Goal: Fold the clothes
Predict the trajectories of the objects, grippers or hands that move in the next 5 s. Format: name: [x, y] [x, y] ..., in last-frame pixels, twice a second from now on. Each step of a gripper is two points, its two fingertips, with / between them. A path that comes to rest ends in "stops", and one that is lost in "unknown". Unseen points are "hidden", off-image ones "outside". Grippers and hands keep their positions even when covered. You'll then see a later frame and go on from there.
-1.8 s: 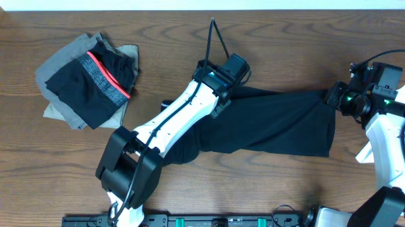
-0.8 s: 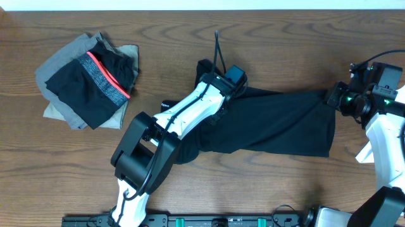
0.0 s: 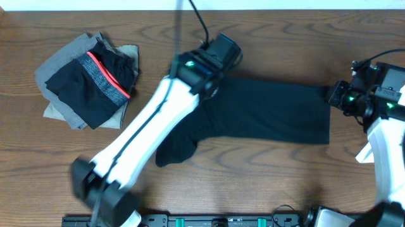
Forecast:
black t-shirt: [243, 111] [256, 79] [307, 112] [345, 136] [339, 126] [341, 129] [337, 139] [334, 146] [335, 143] [337, 140] [337, 140]
robot's left gripper: [182, 73]/[182, 74] [177, 53]/[178, 54] [163, 51]/[165, 52] [200, 29]/[207, 34] [243, 61]/[253, 70] [266, 88]/[275, 97] [300, 134]/[306, 146] [300, 140]/[306, 154] [292, 149]/[303, 165] [295, 142]/[298, 149] [281, 144]/[281, 145]
robot's right gripper: [329, 89]/[329, 89] [382, 44]/[382, 44] outside [395, 30]/[395, 30] outside outside outside outside outside outside outside

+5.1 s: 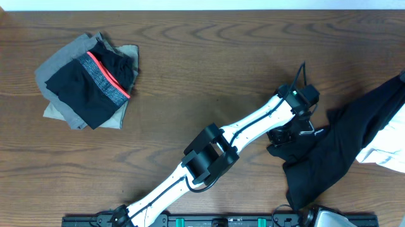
black t-shirt: [337, 140] [337, 140] [337, 139] [335, 139] [335, 139] [333, 136] [292, 115] [265, 107] [255, 105] [254, 110] [254, 112]
robot's left gripper: [278, 143]/[278, 143] [257, 118]/[257, 119] [253, 116]/[258, 121] [293, 154]/[297, 164] [291, 148]/[294, 158] [278, 147]/[278, 148] [220, 98]/[221, 99] [184, 84]/[188, 85] [200, 65]/[212, 71] [208, 81]/[220, 87] [226, 98]/[237, 101]
robot's right gripper: outside outside outside outside outside outside [401, 62]/[401, 62] [390, 64]/[390, 65] [378, 56]/[379, 57] [376, 54]/[379, 55] [353, 52]/[370, 58]

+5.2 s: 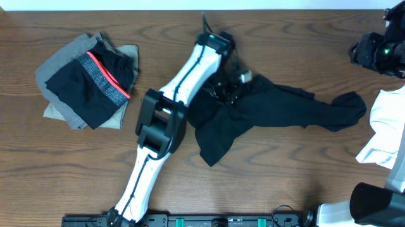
robot's left gripper: [235, 110]/[238, 112] [227, 121]/[228, 121] [227, 103]/[239, 110] [248, 79]/[259, 91] [255, 81]/[264, 93] [261, 86]/[269, 97] [259, 96]/[263, 100] [254, 88]/[256, 90] [246, 90]/[247, 92] [242, 78]/[253, 91] [240, 96]/[243, 99]
robot's right gripper: [351, 50]/[368, 56] [351, 49]/[368, 55] [351, 47]/[369, 53] [350, 48]/[368, 54] [349, 51]/[367, 57] [348, 53]/[366, 59] [348, 53]/[366, 59] [349, 51]/[366, 57] [331, 58]/[346, 63] [321, 66]/[337, 71] [320, 68]/[336, 73]

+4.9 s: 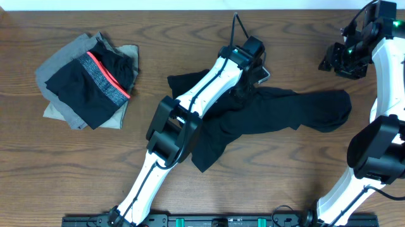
black t-shirt: [249, 113] [249, 113] [249, 113] [249, 113] [245, 113] [230, 110] [218, 106] [215, 103] [213, 101] [206, 104] [206, 105]
robot's left gripper: [241, 95]/[244, 98] [240, 88]/[245, 93] [236, 83]/[245, 93] [232, 93]/[234, 96] [222, 92]/[223, 93] [180, 70]/[181, 71] [168, 64]/[169, 64] [165, 66]/[166, 67] [152, 61]/[153, 61] [145, 64]/[145, 64] [143, 66]/[144, 66]
robot's right gripper: [320, 68]/[336, 73] [320, 68]/[336, 73] [320, 68]/[336, 73] [320, 68]/[336, 74] [320, 68]/[336, 74] [316, 72]/[332, 78] [282, 84]/[294, 86] [280, 91]/[280, 91] [293, 66]/[293, 66] [298, 71]/[298, 71] [280, 79]/[291, 78]

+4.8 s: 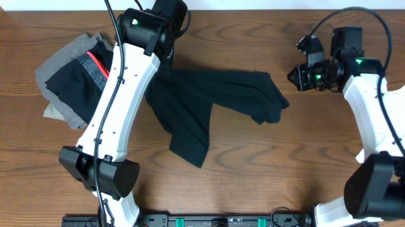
robot's right gripper: [287, 77]/[292, 76] [269, 85]/[281, 85] [258, 85]/[269, 84] [255, 87]/[255, 87] [263, 75]/[263, 75] [265, 93]/[265, 93] [275, 107]/[275, 107] [256, 116]/[265, 110] [261, 111]/[272, 108] [256, 117]/[265, 114] [251, 118]/[258, 115]

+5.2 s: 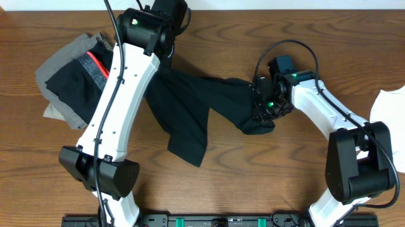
black t-shirt: [201, 108] [201, 108] [201, 108] [205, 103] [240, 99] [263, 107] [267, 114] [266, 116] [260, 109] [250, 96] [240, 97]
robot's left gripper: [141, 61]/[143, 61] [142, 61]/[143, 61] [141, 61]/[143, 61] [140, 62]/[142, 62] [143, 66]/[144, 67] [186, 74]/[200, 79] [235, 89]/[249, 97] [248, 102]/[248, 102] [206, 55]/[207, 55] [160, 54]/[161, 54] [125, 42]/[126, 42]
robot's right gripper: [253, 118]/[262, 116] [252, 121]/[259, 119] [253, 117]/[253, 117] [284, 87]/[284, 87] [350, 48]/[350, 48] [352, 51]/[352, 51] [344, 69]/[344, 69] [338, 72]/[338, 72] [346, 70]/[346, 70] [368, 65]/[368, 65] [404, 60]/[404, 60]

